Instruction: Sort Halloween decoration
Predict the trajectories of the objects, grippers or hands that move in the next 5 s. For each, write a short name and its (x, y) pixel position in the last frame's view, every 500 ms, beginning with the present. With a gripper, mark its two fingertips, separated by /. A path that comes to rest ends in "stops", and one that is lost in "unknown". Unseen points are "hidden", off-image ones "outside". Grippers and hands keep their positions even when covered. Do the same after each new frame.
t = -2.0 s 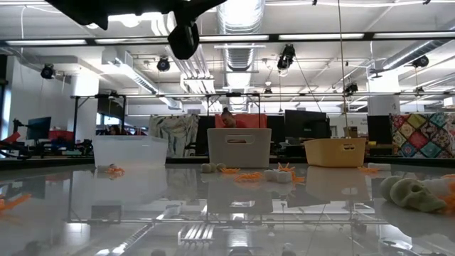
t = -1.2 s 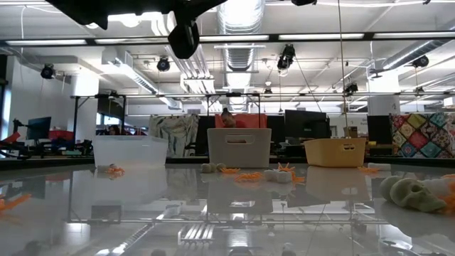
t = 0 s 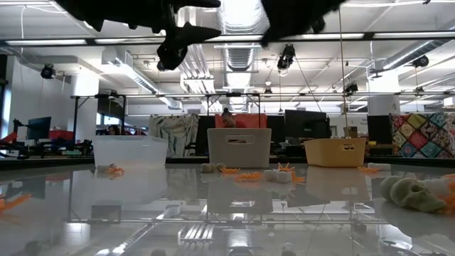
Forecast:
small grey skull: (265, 43) (324, 133) hidden hidden hidden hidden hidden hidden hidden hidden hidden
robot's left gripper: (218, 33)/(218, 8) (215, 43)/(216, 20) (210, 57)/(211, 35) (192, 87)/(191, 73) (184, 92)/(183, 81) (200, 144)/(203, 143) (200, 157)/(206, 160) (205, 169)/(212, 173) (204, 169)/(210, 173) (205, 170)/(208, 172) (204, 159)/(207, 160)
robot's right gripper: (263, 45)/(263, 45) (322, 132)/(323, 132) (313, 132)/(320, 131) (290, 108)/(297, 107) (288, 97)/(295, 96) (286, 96)/(294, 96) stops

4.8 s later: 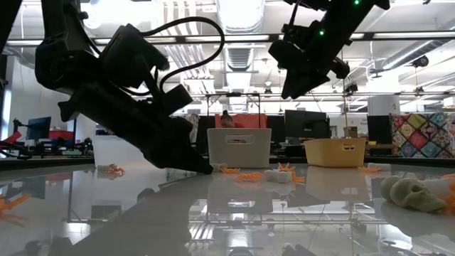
small grey skull: hidden (210, 116) hidden hidden hidden hidden hidden hidden (250, 33) (309, 115) hidden
robot's left gripper: (204, 169)/(208, 171) (208, 114)/(210, 114) (195, 2)/outside outside outside outside outside outside (227, 15)/outside (212, 38)/(211, 15) (214, 48)/(214, 26)
robot's right gripper: (284, 97)/(291, 97) (269, 87)/(274, 89) outside/(234, 3) outside outside outside outside outside (239, 16)/(240, 16) (317, 123)/(318, 123) (320, 134)/(327, 133)

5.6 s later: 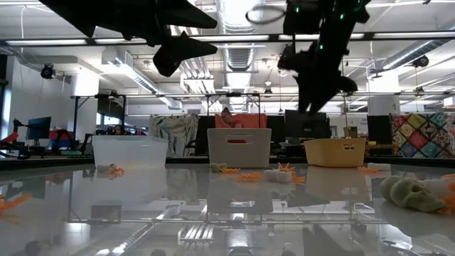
orange plastic spider: (369, 170) (369, 170) (369, 170) (369, 170) (366, 170) (354, 159) (312, 119) hidden hidden hidden hidden
robot's left gripper: (214, 49)/(214, 27) (216, 47)/(216, 27) (216, 46)/(216, 27) (216, 46)/(216, 27) (216, 48)/(217, 29) (216, 48)/(217, 29) (216, 34)/(212, 15) outside outside outside outside
robot's right gripper: (301, 112)/(309, 114) (327, 106)/(334, 110) (358, 144)/(366, 143) (372, 171)/(377, 167) (366, 173)/(369, 170) (364, 165)/(364, 165) (295, 86)/(295, 86) outside outside outside outside/(231, 11)

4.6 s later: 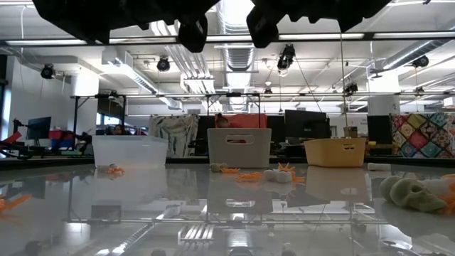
orange plastic spider: hidden hidden (166, 84) (141, 127) hidden hidden hidden hidden hidden hidden hidden
white ghost figure: (379, 167) (379, 167) (379, 167) (379, 167) (379, 167) (379, 167) (379, 167) (378, 166) (372, 162) (312, 126) hidden
robot's left gripper: outside (224, 1)/(224, 1) (158, 91)/(158, 91) (140, 124)/(142, 125) (152, 113)/(157, 114) (174, 92)/(178, 90) (174, 92)/(178, 91) (174, 92)/(178, 90) (177, 89)/(180, 88) stops
robot's right gripper: outside (237, 5)/(232, 22) (235, 39)/(235, 53) (236, 41)/(237, 56) (255, 73)/(260, 89) (370, 141)/(380, 139) (371, 142)/(375, 140) (380, 168)/(382, 163) (374, 164)/(374, 164) (280, 100)/(280, 100) (239, 79)/(239, 79)

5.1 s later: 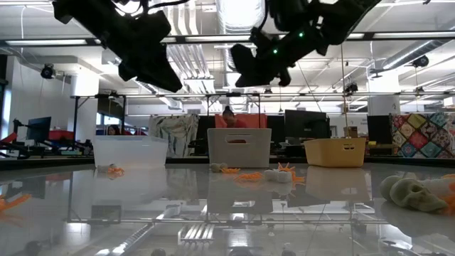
orange plastic spider: hidden hidden hidden hidden hidden hidden hidden hidden hidden (126, 59) (137, 105)
robot's left gripper: (176, 90)/(179, 87) (142, 115)/(143, 110) (27, 132)/(29, 127) outside outside outside outside outside (36, 118)/(36, 118) (139, 49)/(139, 49) (140, 105)/(140, 105)
robot's right gripper: (236, 85)/(237, 85) (226, 79)/(230, 82) (226, 78)/(230, 82) (226, 77)/(228, 80) (226, 77)/(228, 80) (226, 76)/(228, 79) (225, 73)/(227, 76) (225, 73)/(227, 76) (232, 82)/(234, 85) (246, 89)/(247, 91) (252, 68)/(253, 72)

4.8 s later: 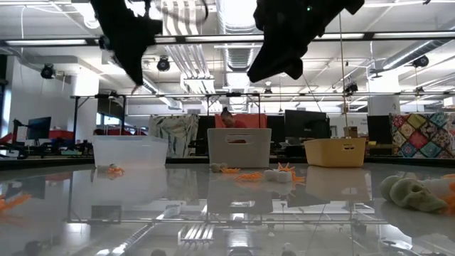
orange plastic spider: (136, 87) (138, 130) hidden hidden hidden hidden hidden hidden hidden hidden hidden
robot's left gripper: (140, 85)/(140, 85) (139, 126)/(139, 126) (141, 134)/(142, 135) (145, 127)/(148, 130) (174, 76)/(177, 76) (183, 42)/(184, 38) (185, 43)/(185, 39) stops
robot's right gripper: (250, 75)/(252, 78) (257, 63)/(258, 67) (276, 64)/(277, 69) (321, 75)/(322, 81) (422, 103)/(419, 108) outside outside outside outside outside (428, 90)/(427, 90)

